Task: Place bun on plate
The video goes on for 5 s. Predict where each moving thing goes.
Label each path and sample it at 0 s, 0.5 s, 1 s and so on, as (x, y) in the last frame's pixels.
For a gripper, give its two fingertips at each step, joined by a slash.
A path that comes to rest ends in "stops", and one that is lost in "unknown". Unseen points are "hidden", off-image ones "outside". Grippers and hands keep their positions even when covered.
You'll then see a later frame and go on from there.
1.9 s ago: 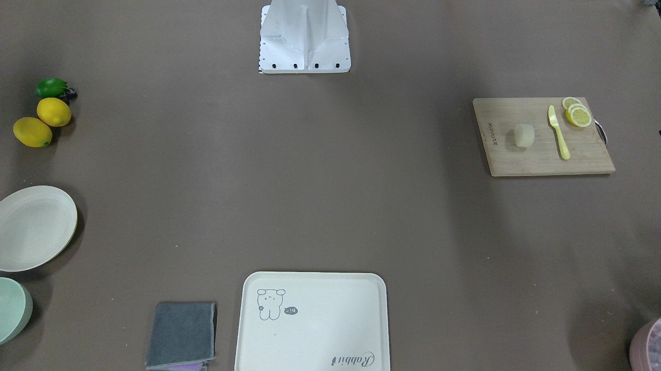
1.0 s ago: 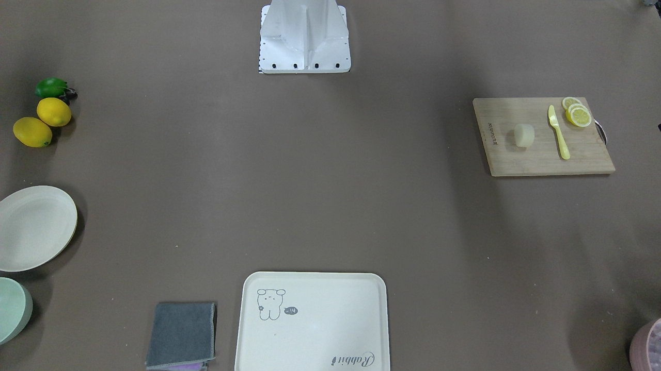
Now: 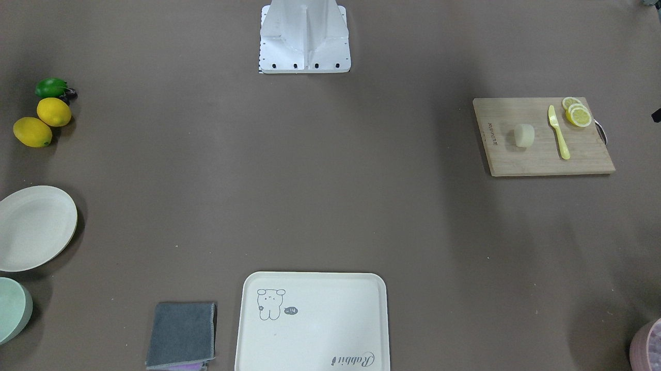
round white plate: (28, 229) (28, 229) (28, 229) (28, 229) (28, 229) (28, 229) (28, 229) (27, 228) (31, 226) (108, 212) (186, 198)
robot's left gripper: outside/(652, 121) outside/(650, 120) outside/(649, 119) outside/(647, 119) outside/(646, 121) outside/(645, 126) stops
robot's right gripper: outside outside outside outside outside outside (7, 211)/outside (10, 210)/outside (4, 210)/outside (8, 215)/(5, 215) (112, 209)/(111, 209)

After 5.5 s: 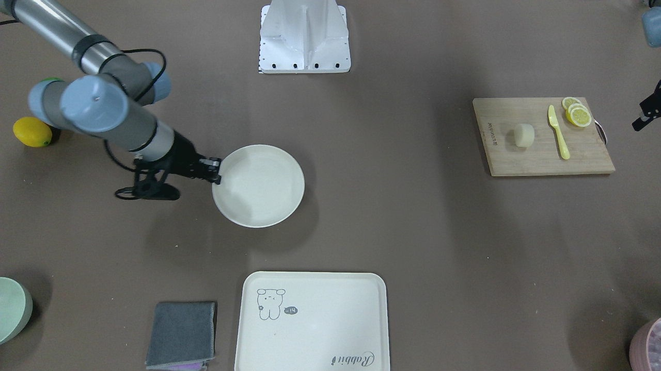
round white plate: (258, 185) (287, 173) (315, 160) (320, 158) stops
pale steamed bun: (524, 135) (524, 135) (524, 135) (524, 135) (523, 135) (515, 136) (447, 141) (379, 146) (344, 148) (328, 148) (323, 149)
robot's left gripper: (659, 142)/(623, 135) (608, 149)/(575, 148) (562, 141)/(533, 143) (538, 139)/(510, 141) (527, 136)/(507, 136) (515, 137)/(506, 137) (467, 150)/(457, 149) (383, 150)/(372, 150) (332, 145)/(321, 145) (328, 149)/(317, 149) (330, 148)/(310, 149)
robot's right gripper: (243, 173)/(242, 173) (282, 154)/(280, 154) (287, 151)/(279, 152) (293, 151)/(261, 154) (289, 154)/(257, 156) (290, 150)/(257, 152) (252, 166)/(219, 166) (162, 187)/(128, 188) (103, 186)/(69, 189) (98, 184)/(64, 187) (98, 183)/(64, 187)

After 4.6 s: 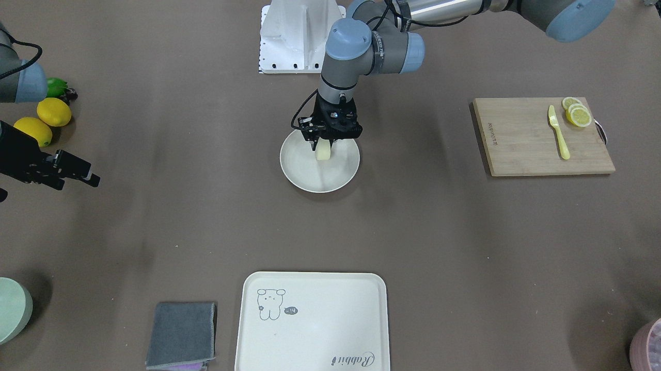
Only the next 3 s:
robot's left gripper: (328, 149)/(315, 149) (331, 148)/(309, 149) (370, 155)/(335, 156) (492, 168)/(451, 163) outside/(629, 154) outside outside
robot's right gripper: (98, 184)/(64, 187) (98, 183)/(64, 187) (88, 185)/(55, 188) (24, 187)/outside outside outside outside

